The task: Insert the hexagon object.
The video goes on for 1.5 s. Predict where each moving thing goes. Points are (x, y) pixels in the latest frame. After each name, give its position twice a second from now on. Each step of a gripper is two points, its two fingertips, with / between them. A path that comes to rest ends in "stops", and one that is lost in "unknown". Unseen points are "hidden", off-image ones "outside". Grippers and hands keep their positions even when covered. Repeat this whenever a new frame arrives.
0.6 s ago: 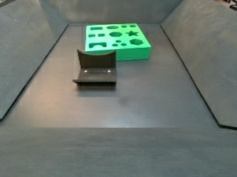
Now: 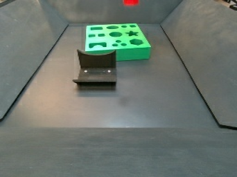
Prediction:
red hexagonal peg: (131, 1) (139, 12) (140, 22) (137, 27)
robot gripper: outside (131, 11)/(148, 11) (131, 22)/(148, 22) (128, 27)/(145, 27)

